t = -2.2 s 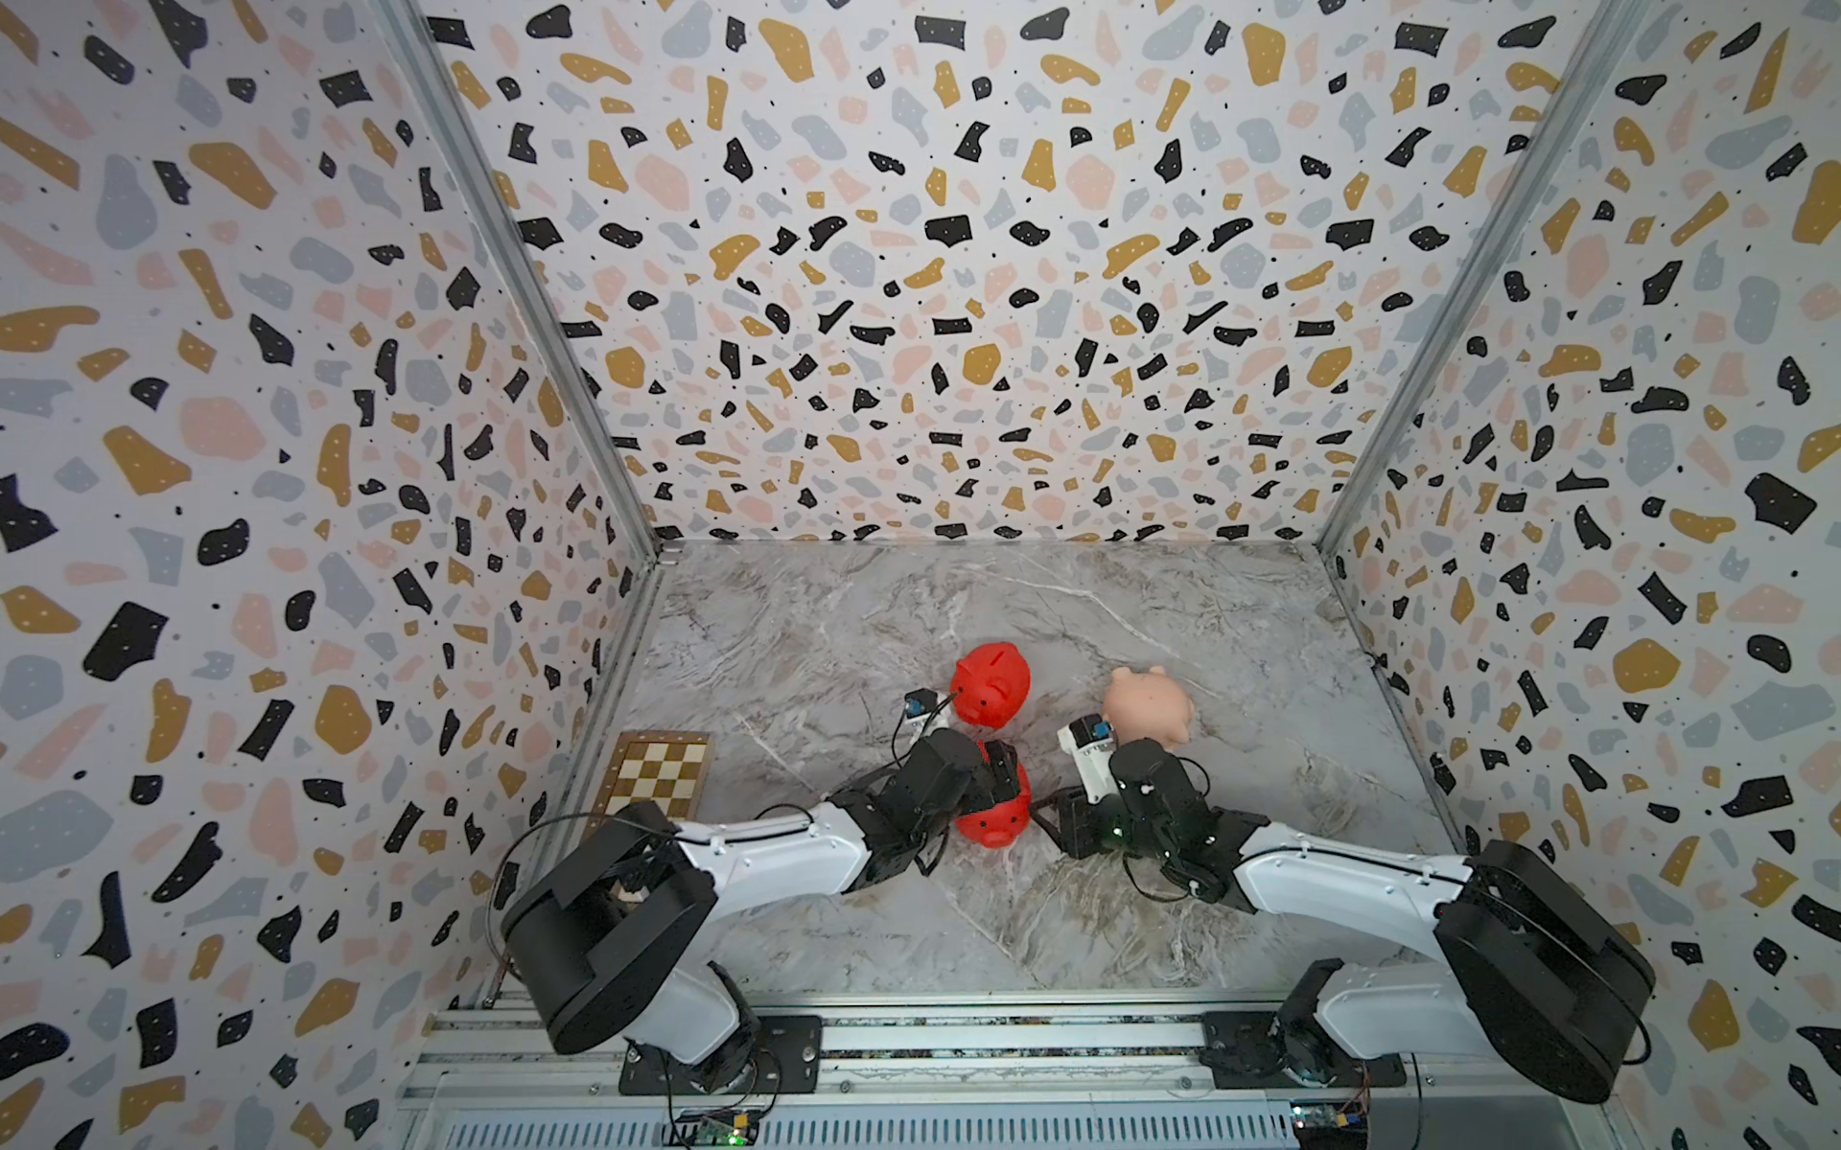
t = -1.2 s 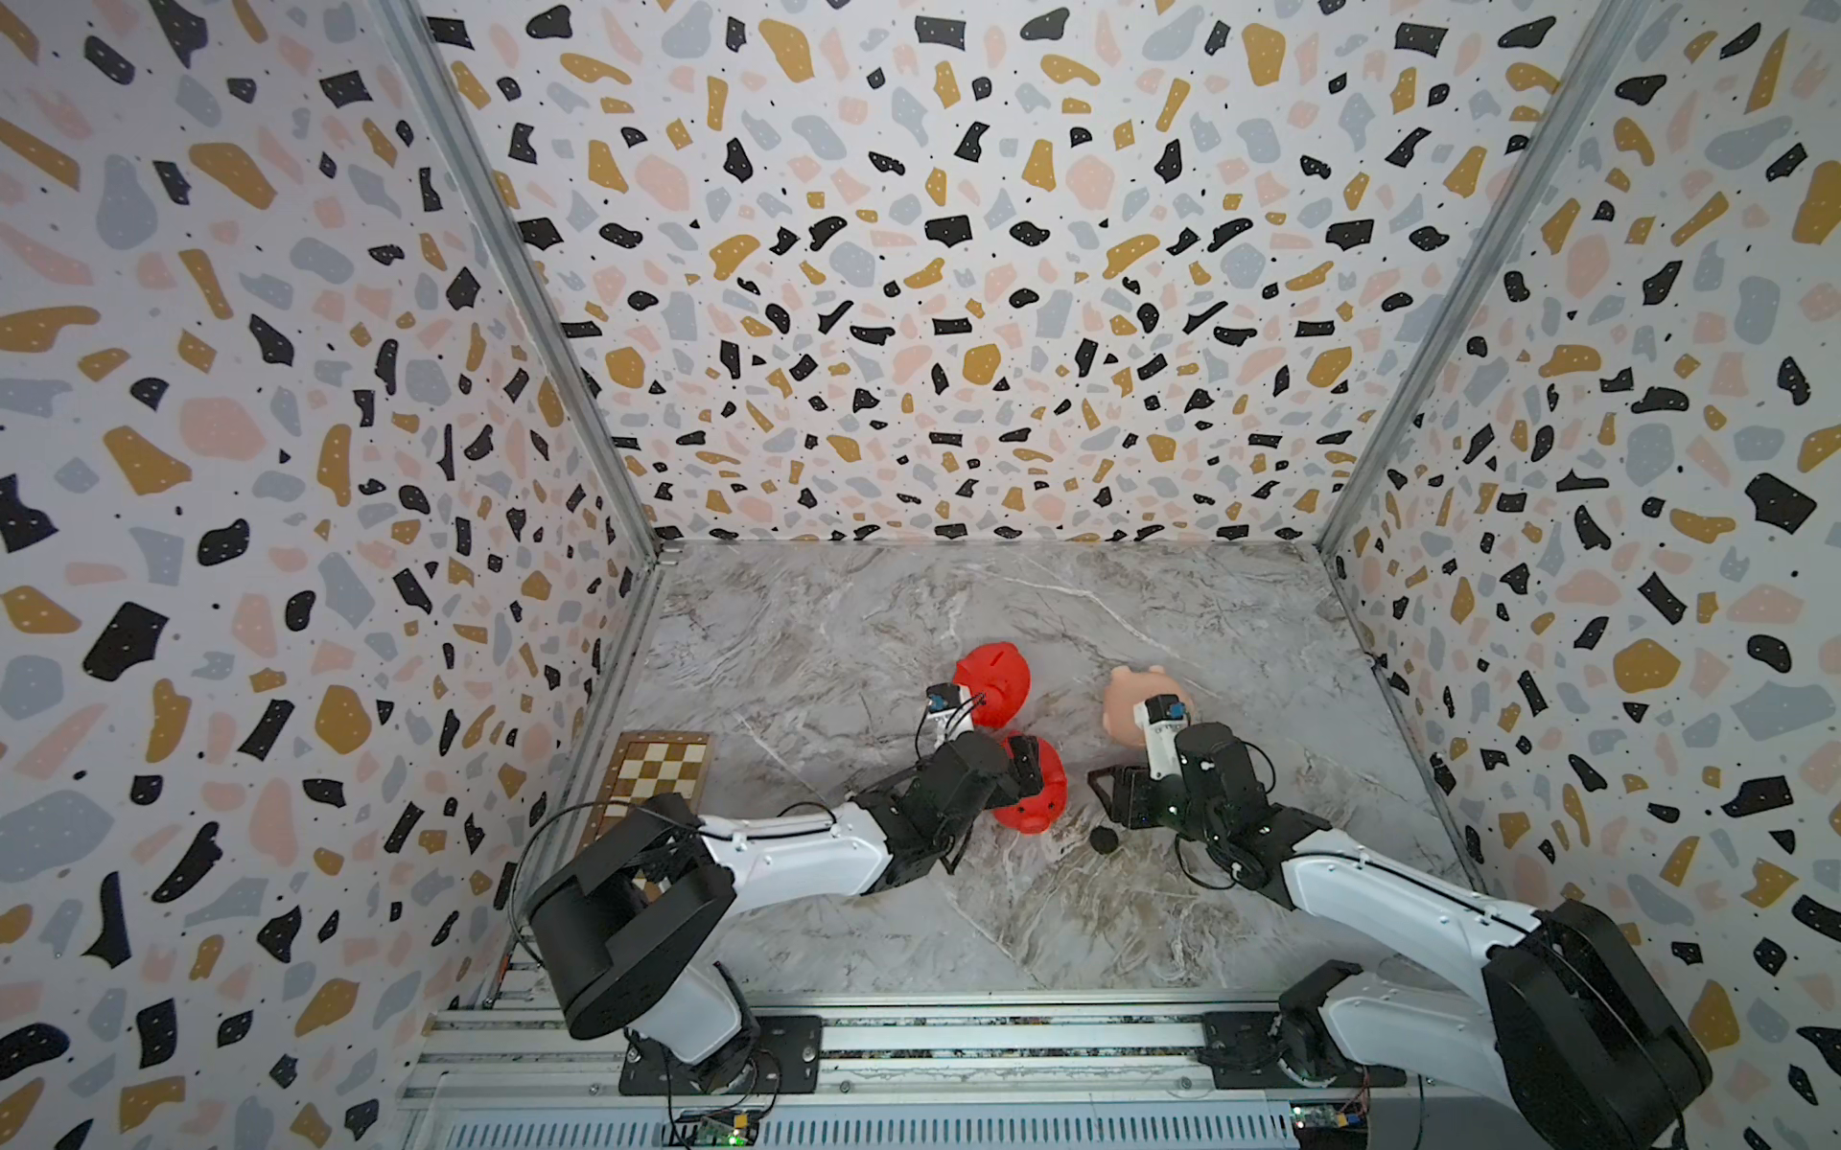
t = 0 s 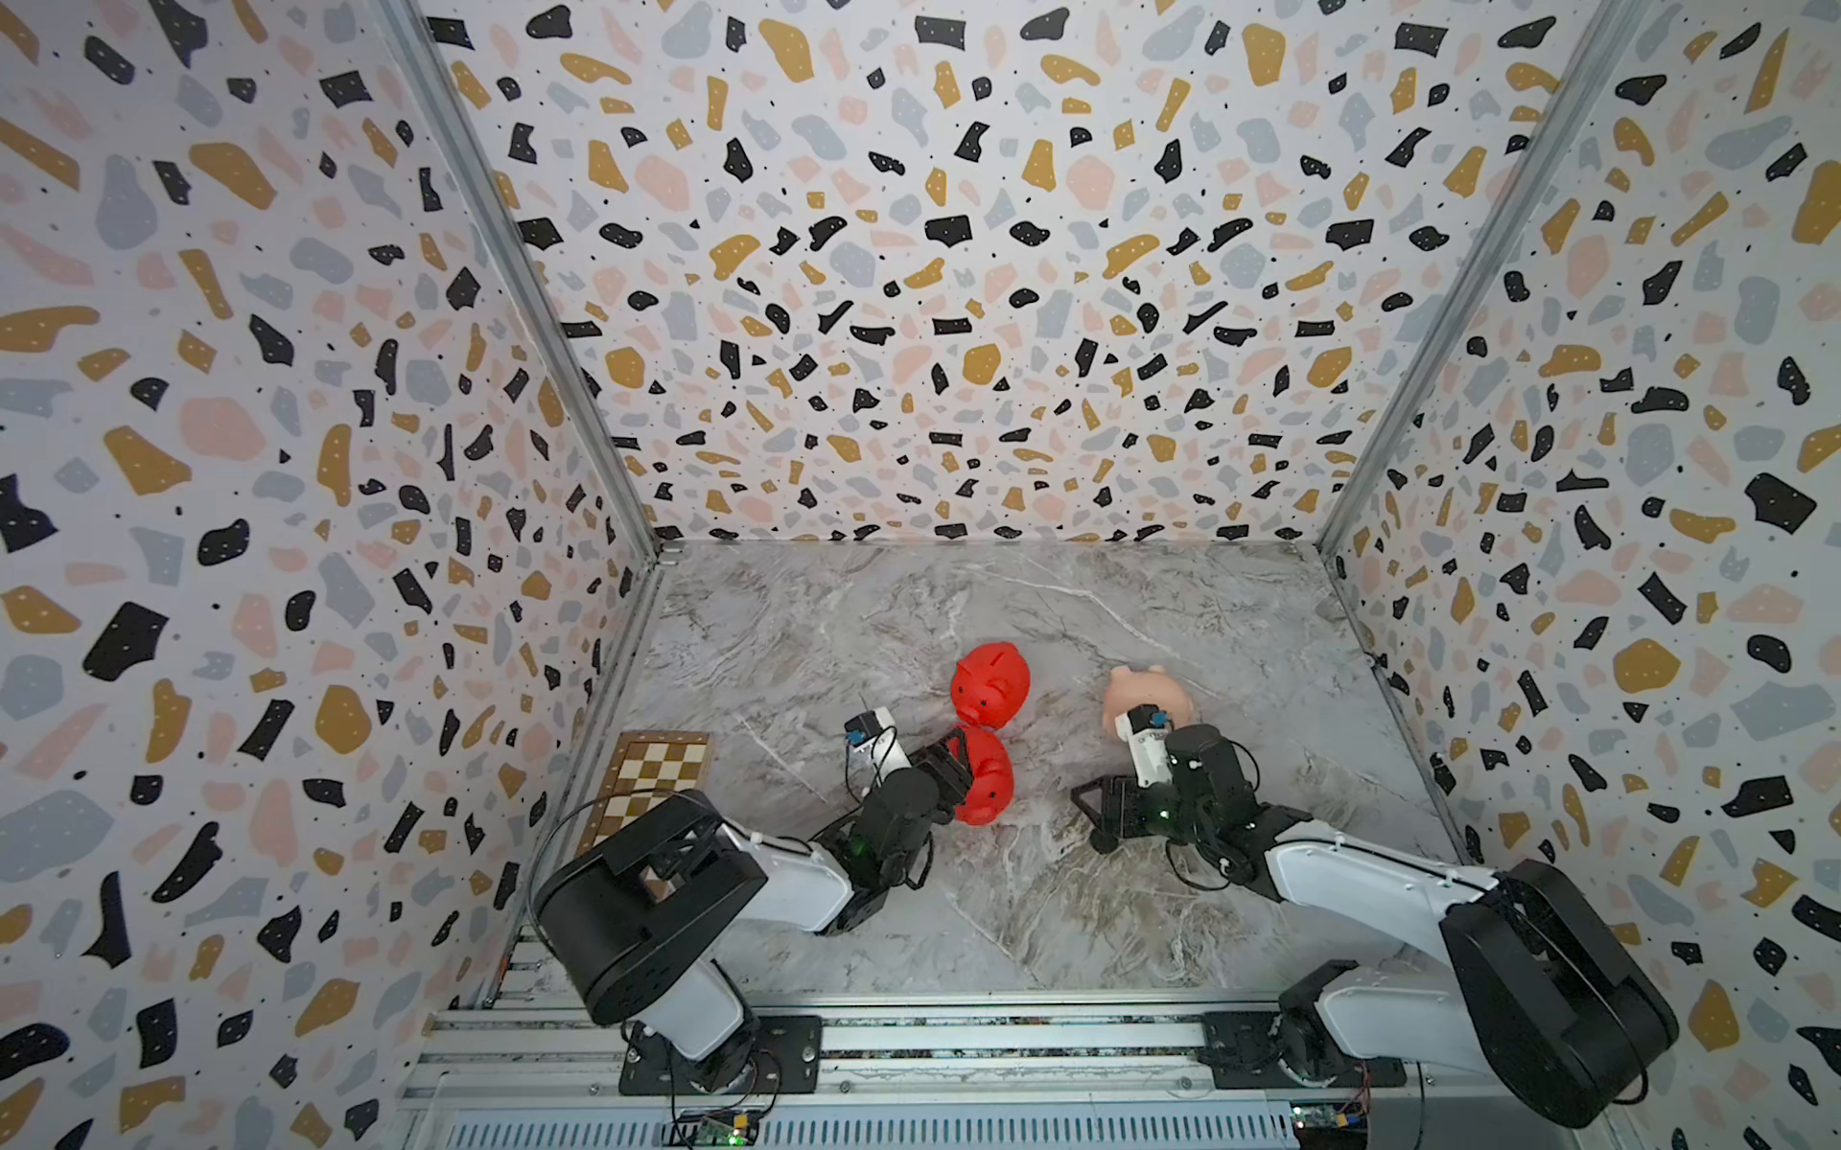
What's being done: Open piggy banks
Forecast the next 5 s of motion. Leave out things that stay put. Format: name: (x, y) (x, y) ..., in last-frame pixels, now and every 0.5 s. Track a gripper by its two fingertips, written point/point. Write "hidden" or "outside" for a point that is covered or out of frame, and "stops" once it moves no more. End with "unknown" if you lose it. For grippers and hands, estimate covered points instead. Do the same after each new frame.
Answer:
robot's left gripper: (926, 749)/(957, 732) (906, 775)/(935, 755) (904, 749)/(961, 723) (934, 755)/(993, 735) (940, 751)/(1000, 738) (946, 720)/(1013, 728) (954, 748)/(1021, 765) (955, 753)/(1021, 770) (960, 757)/(1025, 775) stops
robot's right gripper: (1072, 795)/(1100, 794) (1057, 788)/(1084, 785) (1053, 773)/(1082, 770) (1028, 777)/(1057, 771) (1037, 774)/(1066, 769) (1056, 770)/(1085, 767) (1067, 775)/(1098, 772) (1062, 777)/(1105, 772) (1064, 781)/(1105, 777) (1065, 784)/(1086, 789) (1052, 786)/(1058, 799)

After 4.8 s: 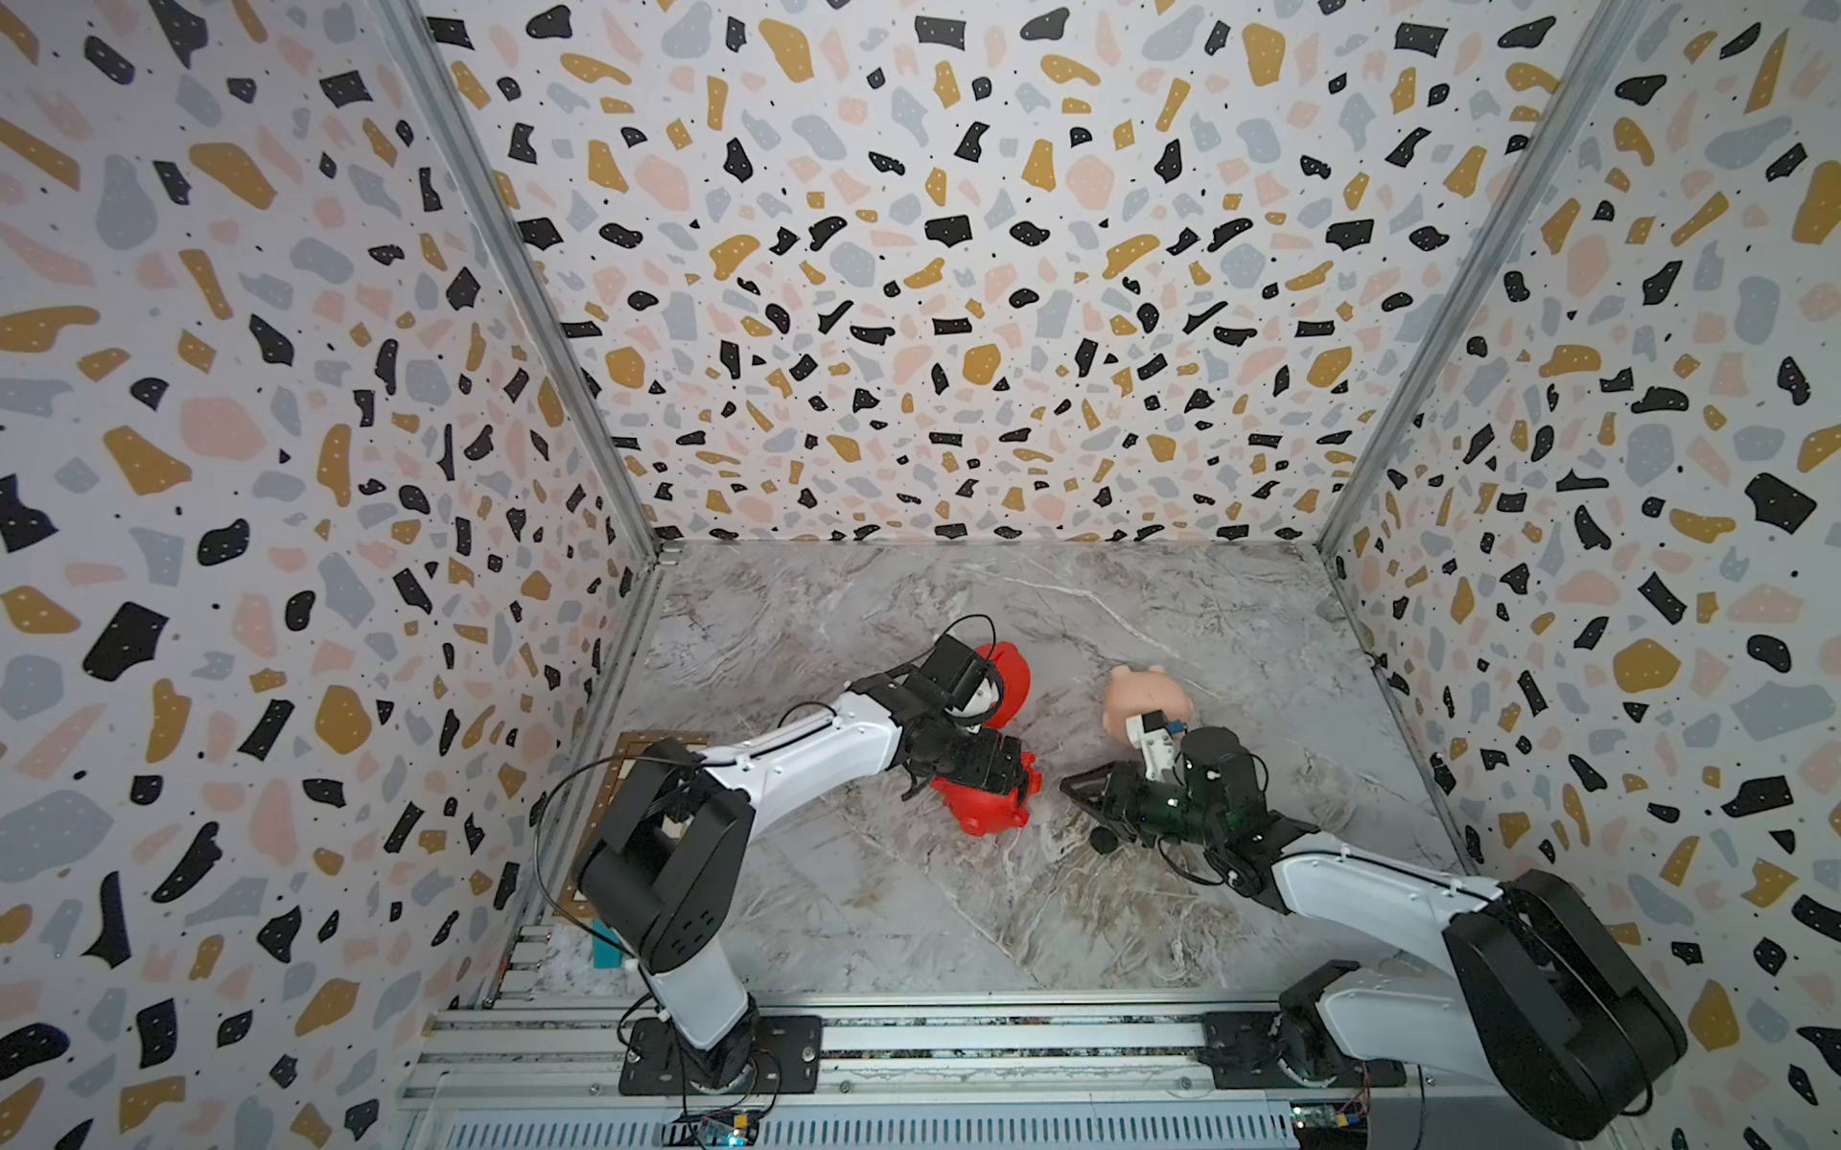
robot's right gripper: (1062, 785)/(1072, 797) (1044, 790)/(1048, 803) (1030, 779)/(1034, 790) (1021, 779)/(1024, 789) (1016, 777)/(1018, 784) (1016, 779)/(1016, 779) (1014, 780)/(1015, 780) (1009, 778)/(1009, 778) (1005, 780)/(1006, 779) (1003, 779)/(1003, 779) (1019, 784)/(1019, 784)

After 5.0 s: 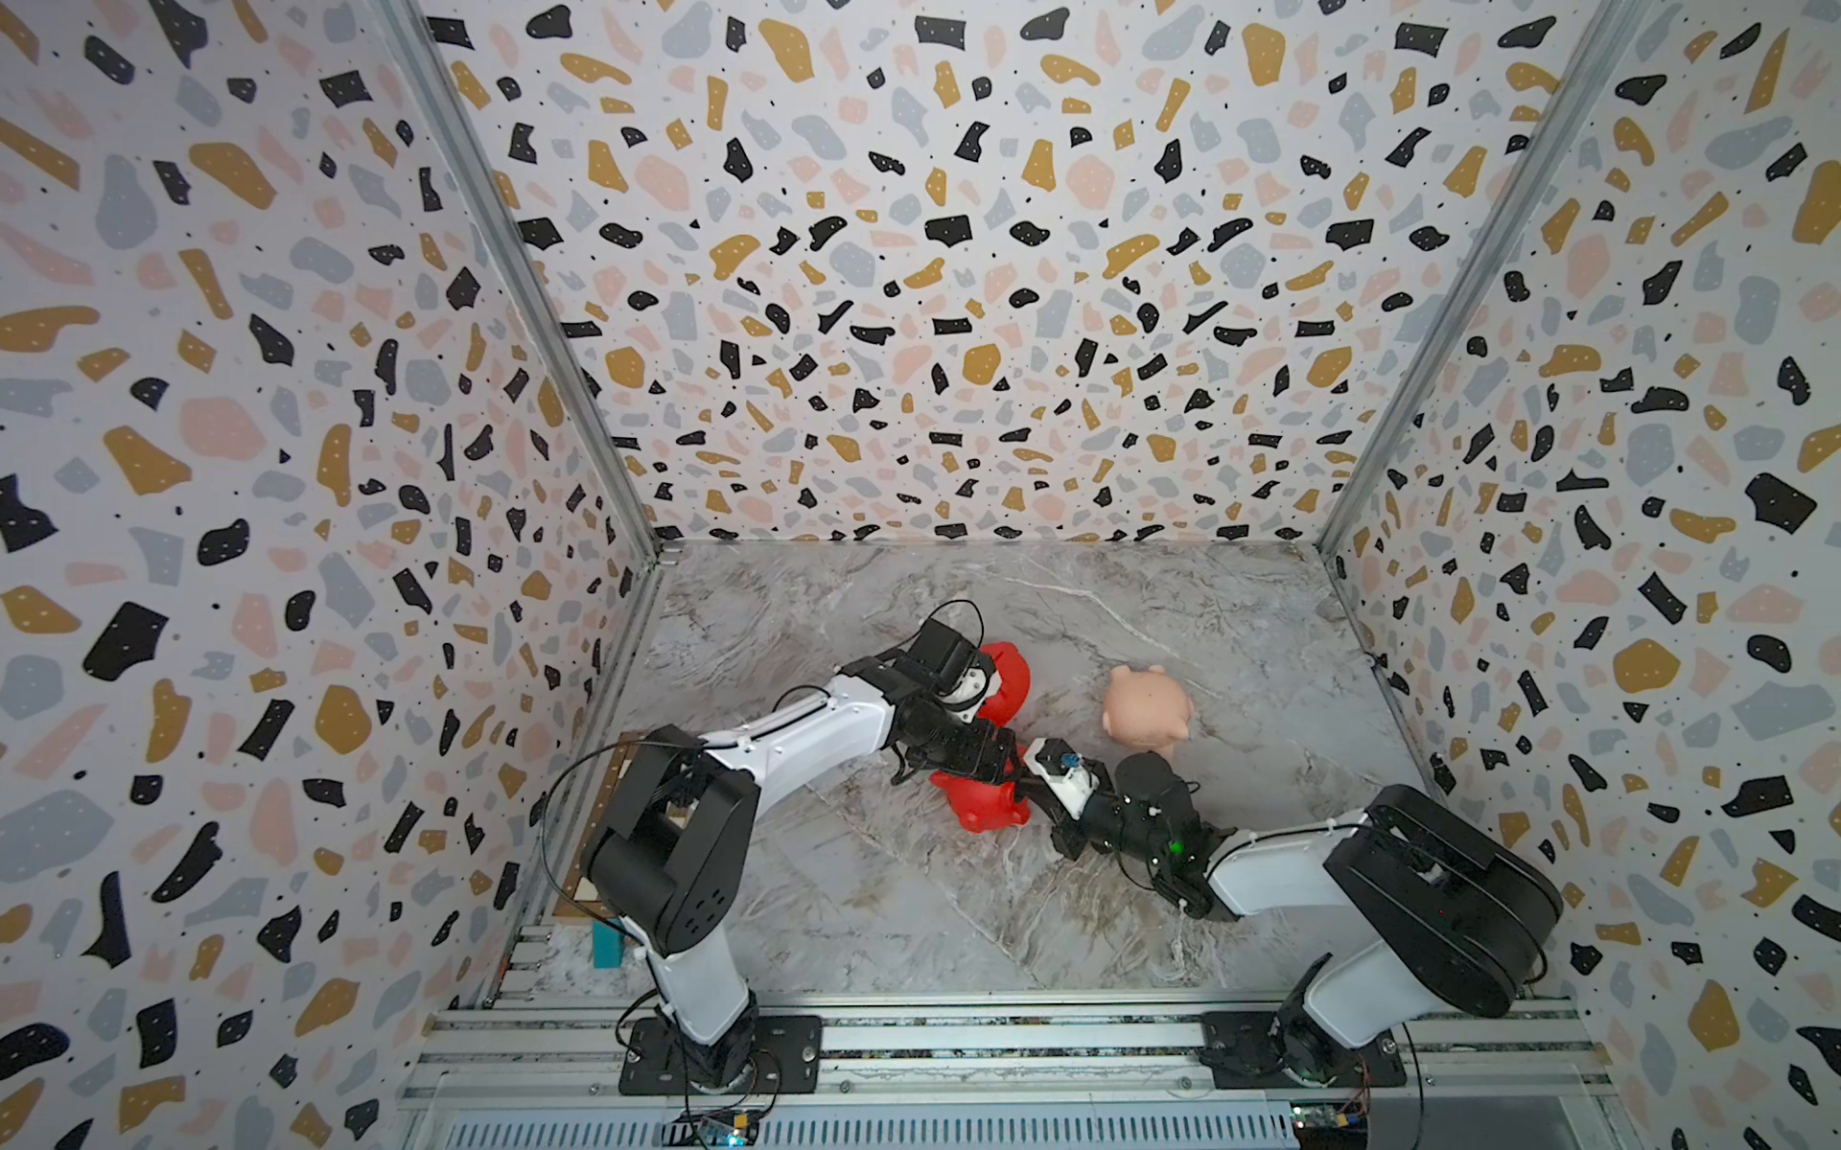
red piggy bank: (984, 785) (983, 785) (978, 785) (978, 785) (978, 785) (975, 783) (969, 779) (967, 778) (967, 777) (969, 776) (933, 769)
black round plug: hidden hidden hidden (1015, 782) (1015, 782) (1015, 782) hidden hidden hidden (1024, 770) (1075, 759)
robot's left gripper: (961, 762)/(1016, 774) (961, 764)/(1017, 775) (956, 763)/(1012, 776) (955, 762)/(1011, 774) (955, 762)/(1012, 774) (956, 762)/(1011, 774) (949, 758)/(1006, 767) (946, 757)/(1003, 767) (944, 756)/(1000, 767) (948, 755)/(1003, 767) (917, 750)/(977, 758)
robot's right gripper: (1019, 784)/(1019, 784) (1016, 787)/(1016, 787) (1012, 790)/(1012, 790) (1022, 764)/(1029, 754) (1016, 793)/(1026, 778) (1007, 783)/(1016, 773) (1000, 781)/(1005, 774) (998, 780)/(998, 779) (996, 778)/(996, 778) (1021, 772)/(1021, 772) (1066, 753)/(1066, 753)

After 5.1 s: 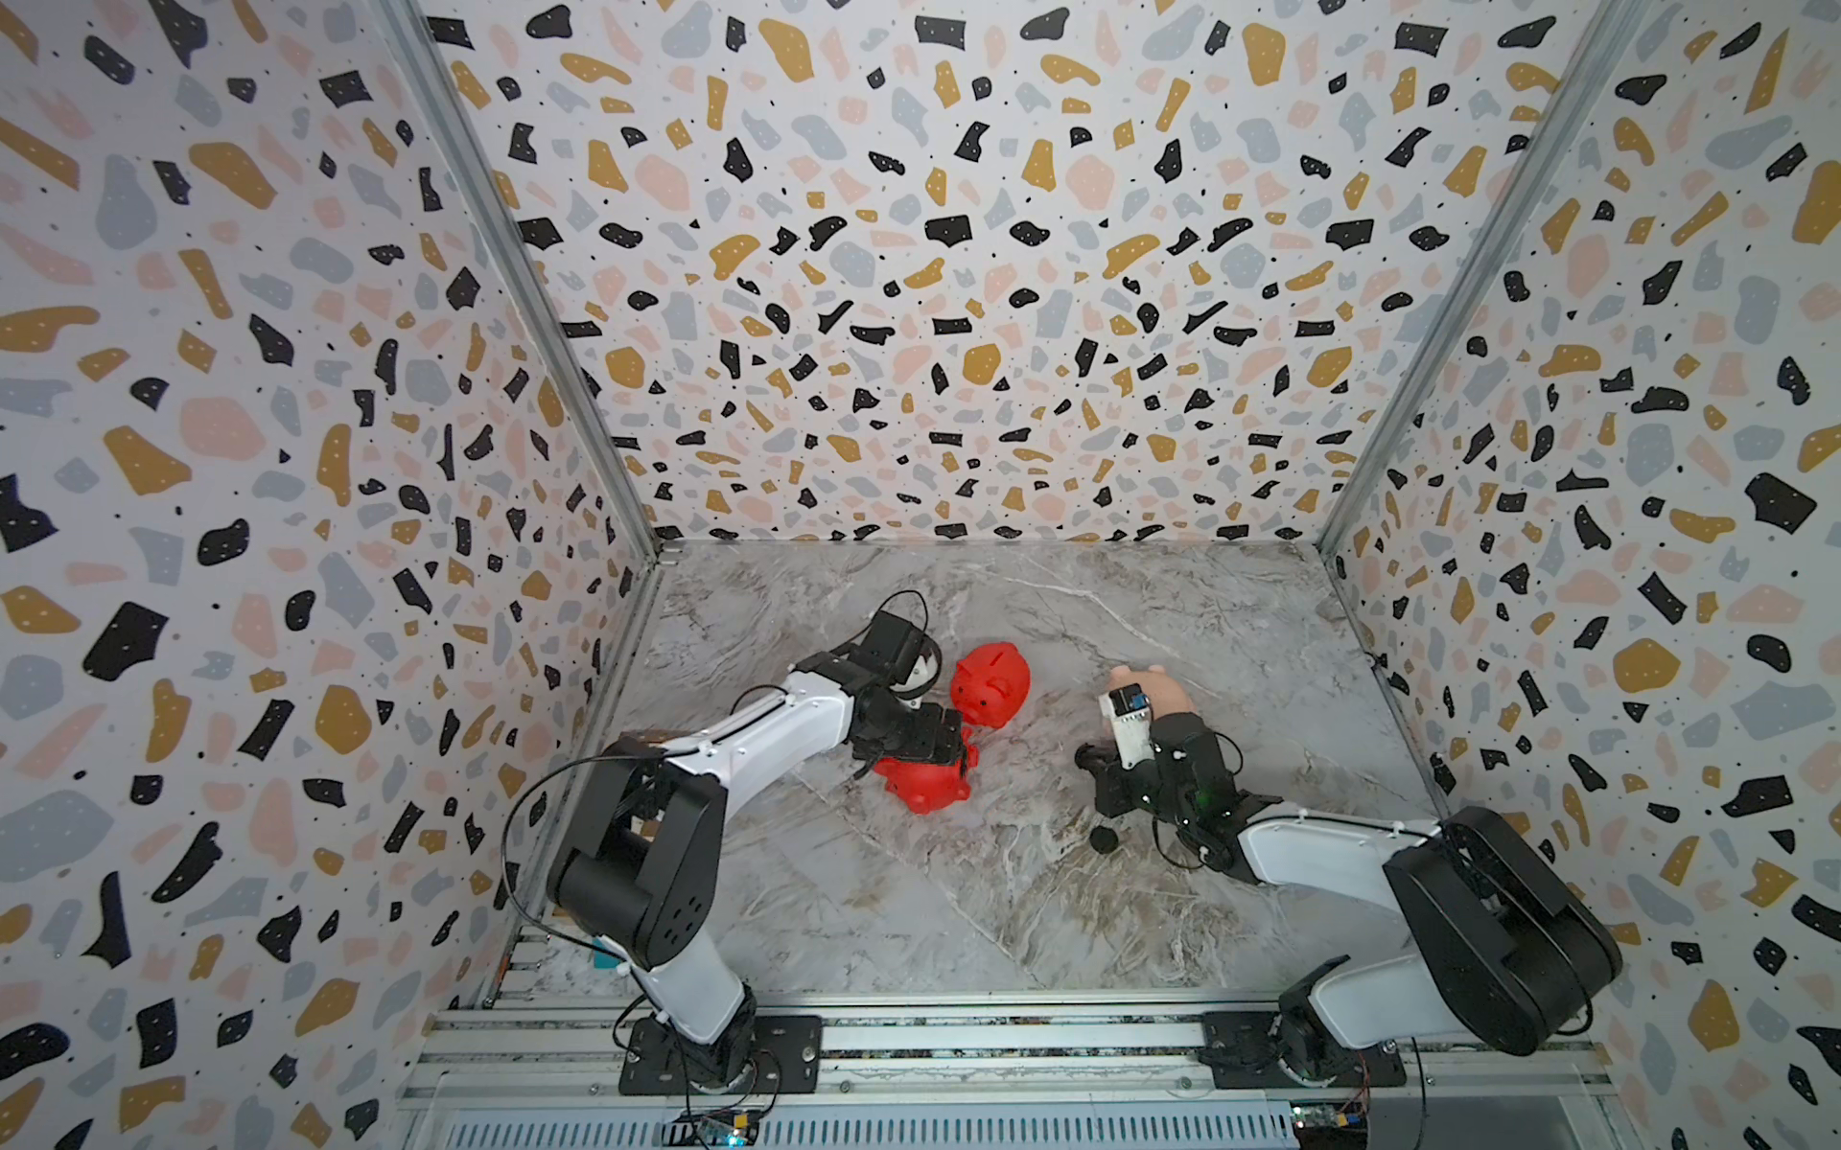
red piggy bank: (923, 768) (874, 745) (889, 742) (883, 745) (883, 745) (883, 747) (876, 724) (881, 708) (888, 695) stops
red piggy bank: (990, 684) (990, 684) (990, 684) (990, 684) (996, 690) (1027, 722) (1032, 724) (1029, 737) (1025, 752) stops
black round plug: (1087, 756) (1122, 779) (1133, 796) stops
robot's left gripper: (895, 746)/(957, 750) (825, 699)/(894, 692) (839, 662)/(907, 652) (900, 635)/(961, 624) (969, 648)/(1026, 642) (994, 706)/(1052, 702) (954, 759)/(1017, 752) (888, 793)/(956, 782) (867, 742)/(933, 730) (883, 726)/(945, 710) (923, 756)/(983, 734)
robot's right gripper: (1085, 758)/(1085, 758) (1120, 785)/(1120, 785) (1119, 782)/(1143, 782) (1121, 729)/(1178, 736) (1131, 724)/(1186, 727) (1116, 737)/(1164, 739) (1089, 729)/(1134, 729) (1036, 671)/(1076, 672) (1005, 699)/(1040, 695) (1016, 711)/(1058, 707) (1069, 749)/(1106, 747)

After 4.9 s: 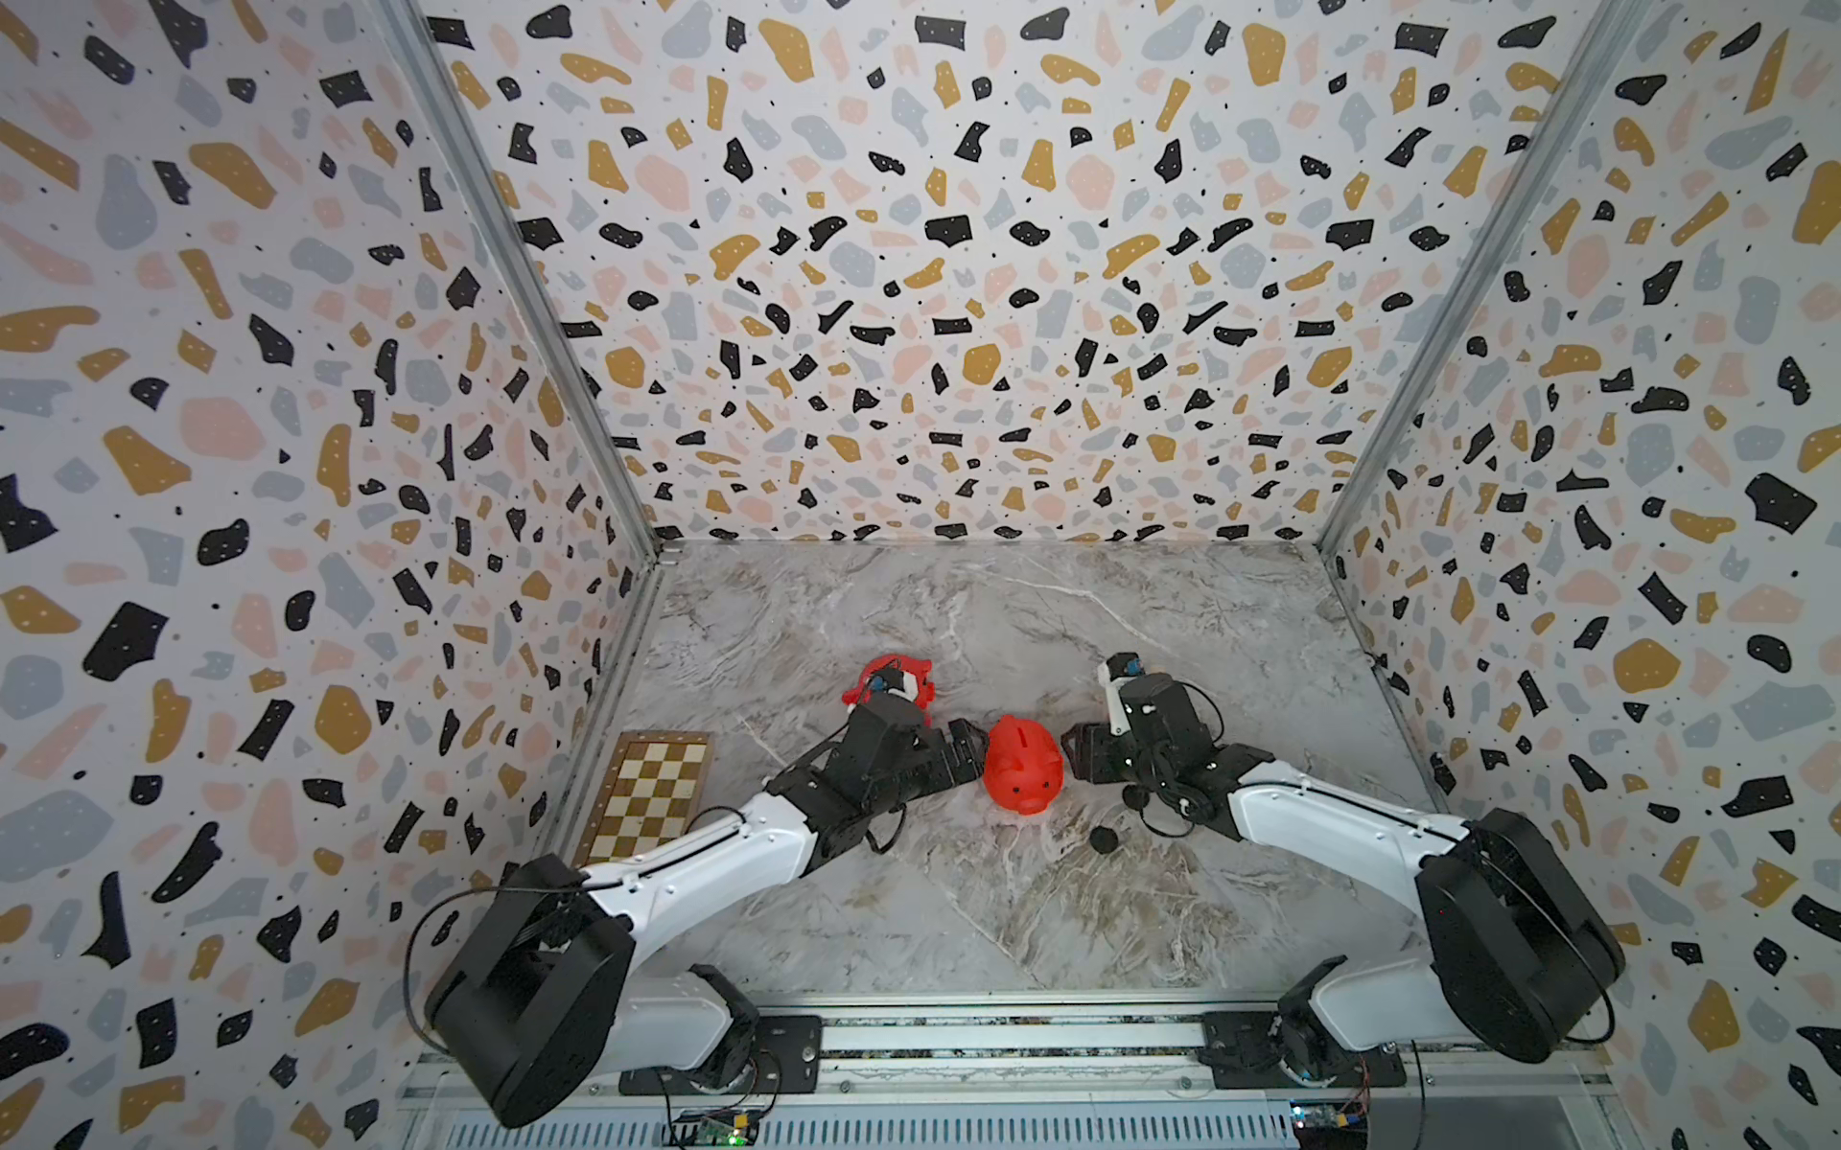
robot's left gripper: (921, 755)/(981, 734) (931, 759)/(991, 737) (948, 747)/(1007, 730) (976, 739)/(1018, 728) (971, 727)/(1002, 712) (943, 734)/(982, 716) (919, 753)/(964, 732) (916, 754)/(975, 735) (950, 705)/(1012, 720) (964, 709)/(1020, 739) (978, 723)/(1032, 753)
robot's right gripper: (1063, 739)/(1103, 737) (1049, 770)/(1082, 765) (1036, 781)/(1067, 775) (1067, 776)/(1098, 773) (1065, 772)/(1095, 769) (1063, 772)/(1093, 768) (1065, 766)/(1095, 763) (1060, 744)/(1089, 741) (1052, 745)/(1081, 741) stops

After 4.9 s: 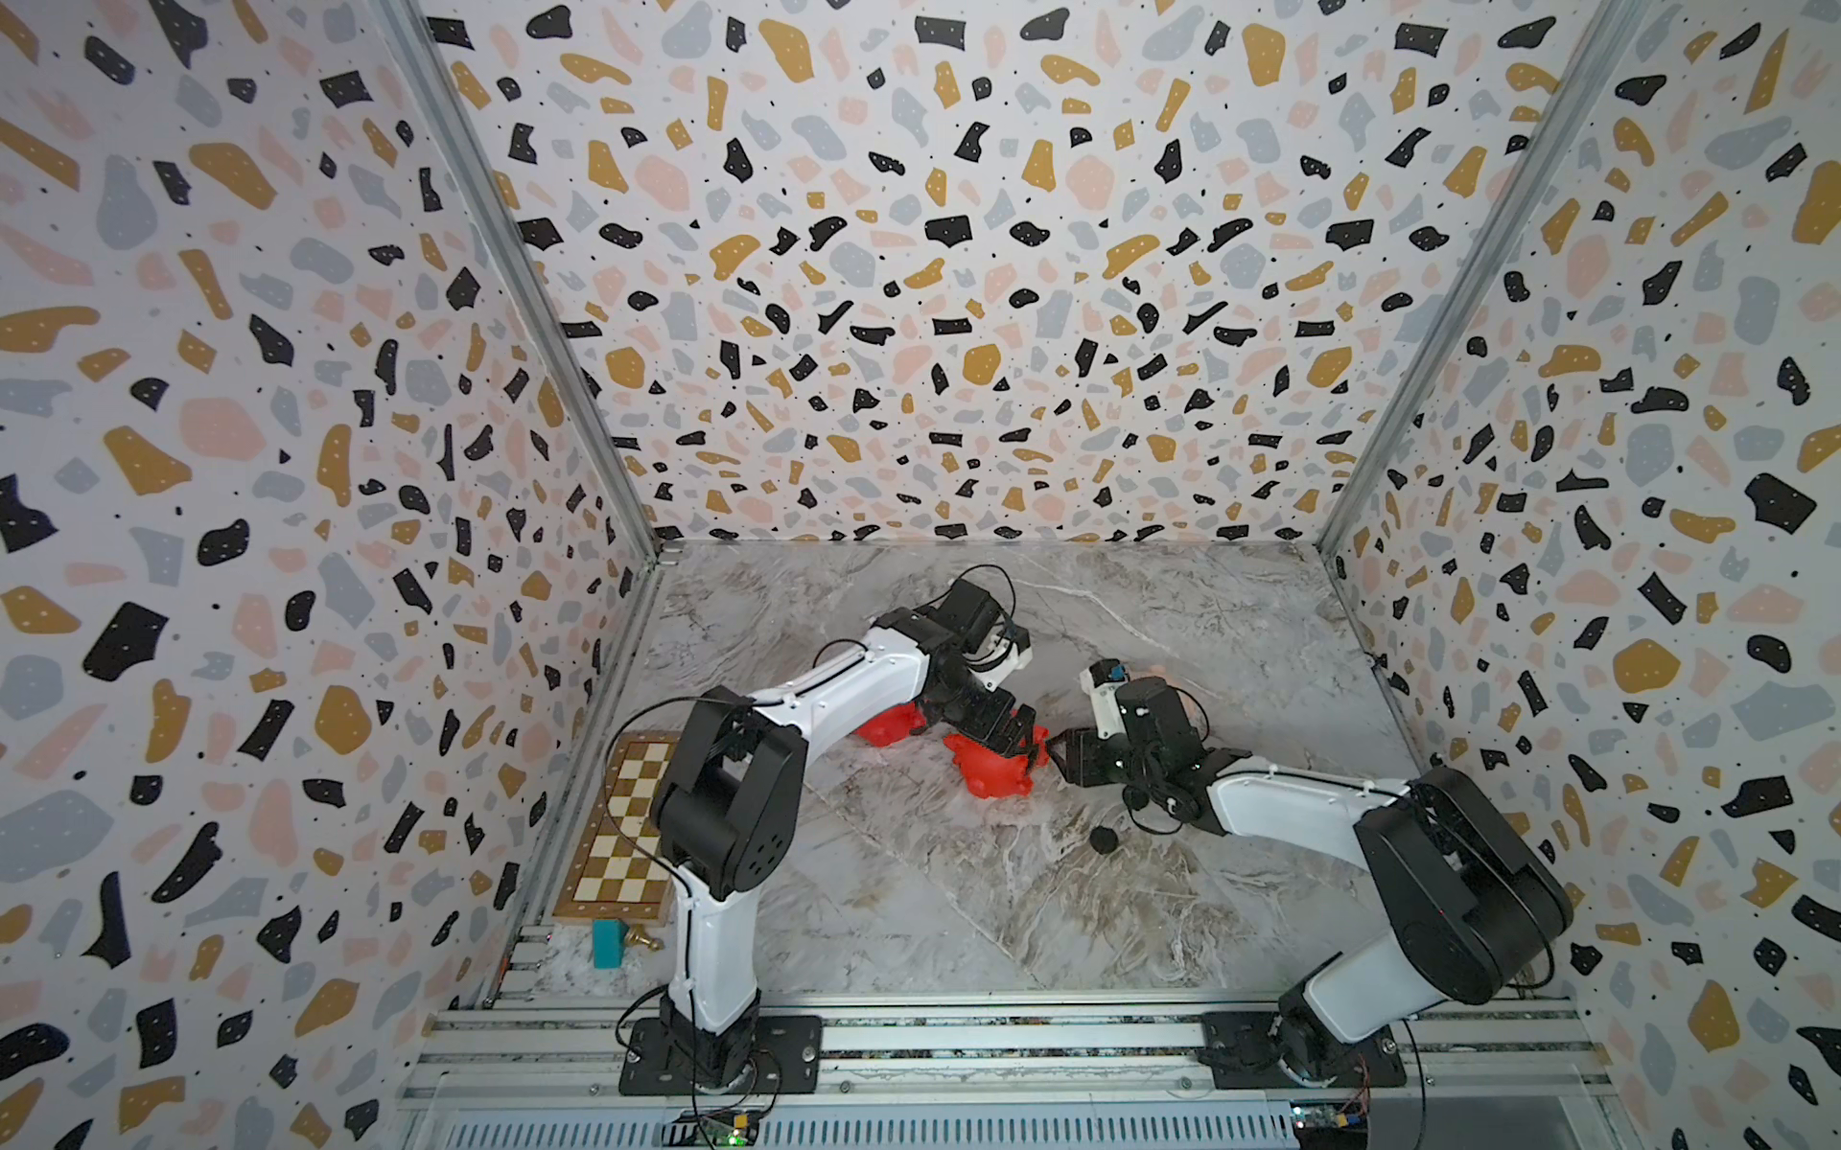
robot's left gripper: (975, 720)/(1030, 749) (981, 725)/(1034, 756) (979, 741)/(1032, 764) (974, 757)/(1031, 773) (977, 761)/(1035, 777) (978, 761)/(1036, 777) (978, 761)/(1036, 776) (977, 760)/(1035, 773) stops
robot's right gripper: (1046, 747)/(1075, 744) (1047, 748)/(1076, 745) (1065, 751)/(1086, 752) (1054, 781)/(1062, 785) (1041, 785)/(1047, 790) (1033, 790)/(1037, 795) (1029, 786)/(1033, 791) (1030, 785)/(1030, 785) (1026, 783)/(1026, 783) stops

